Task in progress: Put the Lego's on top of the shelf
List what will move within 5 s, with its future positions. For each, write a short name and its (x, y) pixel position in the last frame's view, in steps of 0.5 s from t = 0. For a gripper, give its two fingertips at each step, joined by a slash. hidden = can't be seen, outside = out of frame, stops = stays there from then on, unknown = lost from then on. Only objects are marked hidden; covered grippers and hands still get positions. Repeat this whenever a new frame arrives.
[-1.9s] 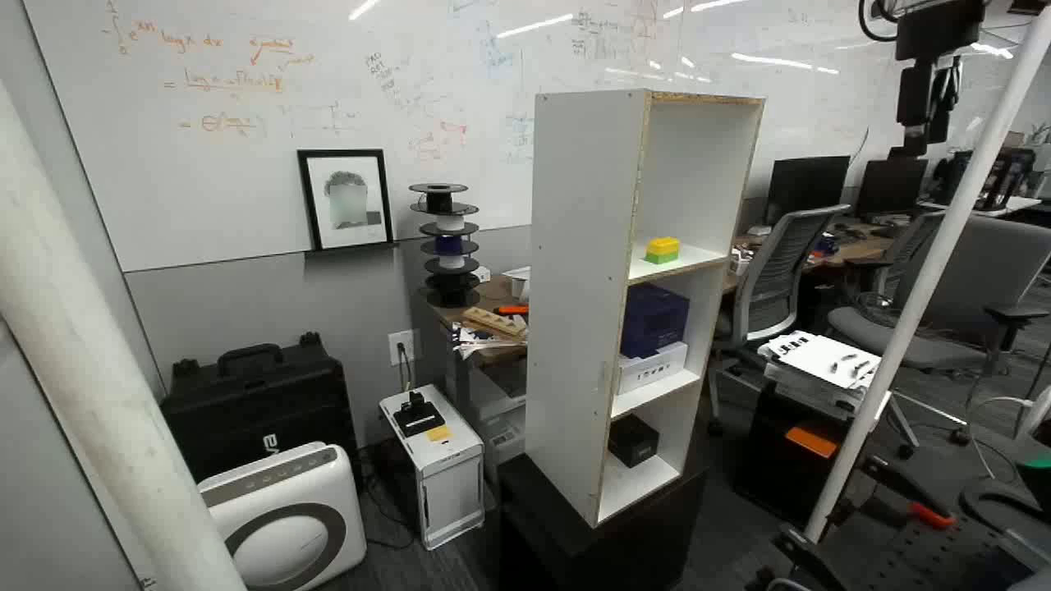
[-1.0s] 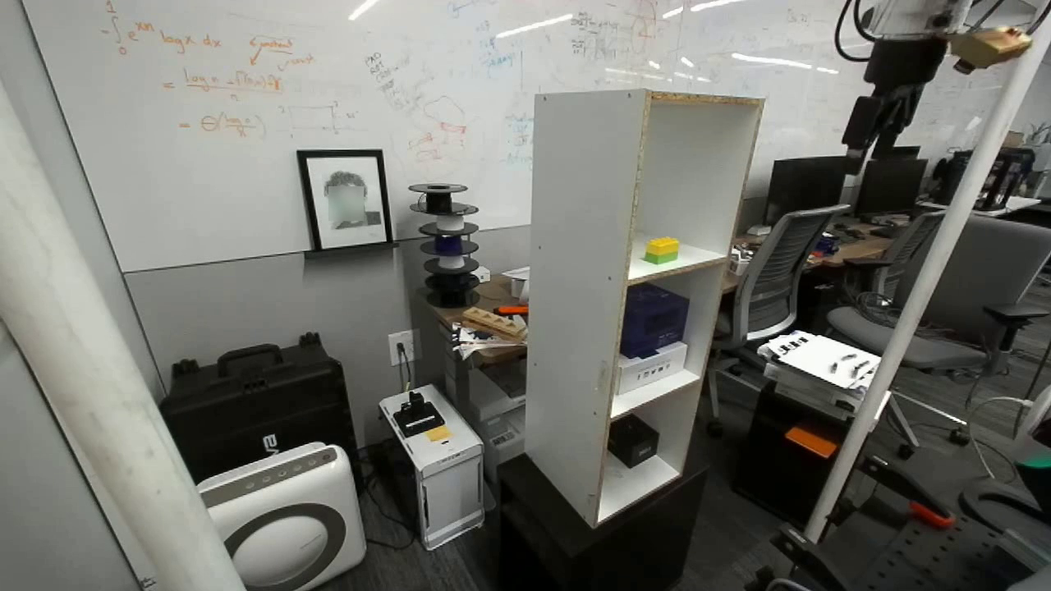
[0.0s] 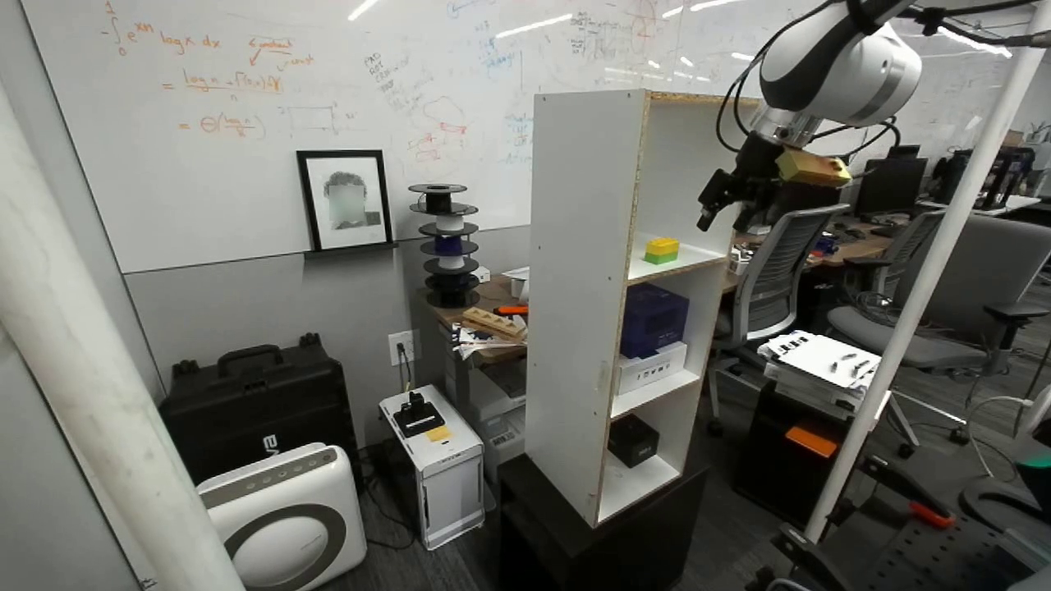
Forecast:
gripper: (735, 231)/(702, 231) (705, 231)/(675, 234) (686, 237)/(656, 241) (685, 239)/(655, 242) (677, 242)/(647, 244) (679, 245)/(649, 246) (680, 252)/(661, 252) (679, 259)/(676, 259) (688, 255)/(677, 255) (693, 238)/(667, 240) (684, 246)/(655, 247)

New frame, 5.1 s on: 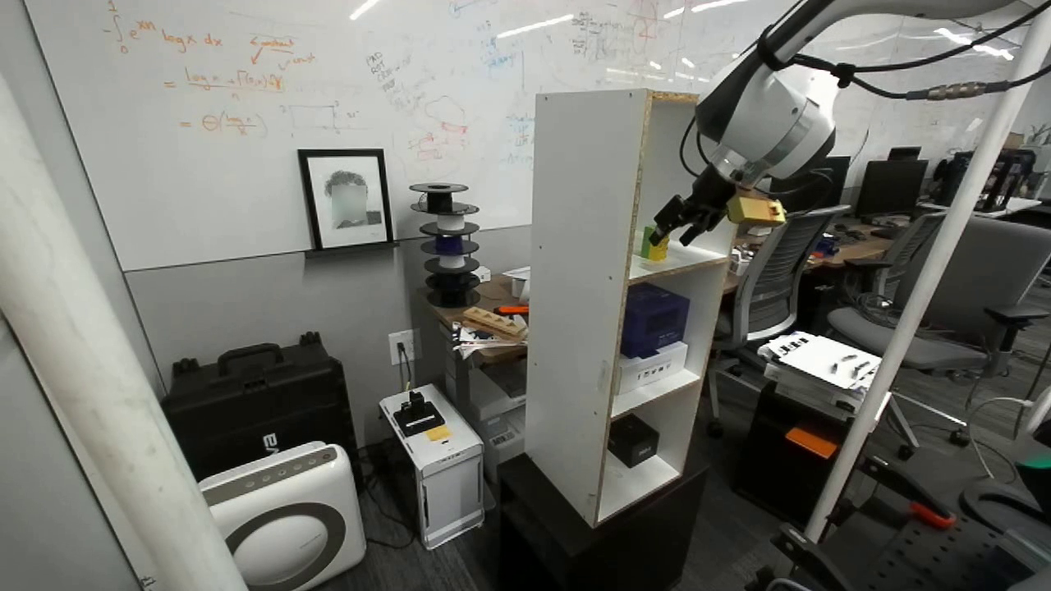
yellow and green Lego block stack: (655, 243) (655, 243) (664, 243) (708, 238) (784, 195) (815, 116) (808, 49) (750, 40) (715, 65) (708, 73) (711, 74)
gripper: (680, 245)/(652, 245) (664, 245)/(646, 246) (667, 247)/(657, 249) (714, 245)/(704, 247) (789, 204)/(779, 206) (851, 103)/(838, 102) (817, 49)/(802, 45) (757, 42)/(743, 34) (723, 73)/(710, 67) (723, 75)/(702, 64) (734, 66)/(701, 48)

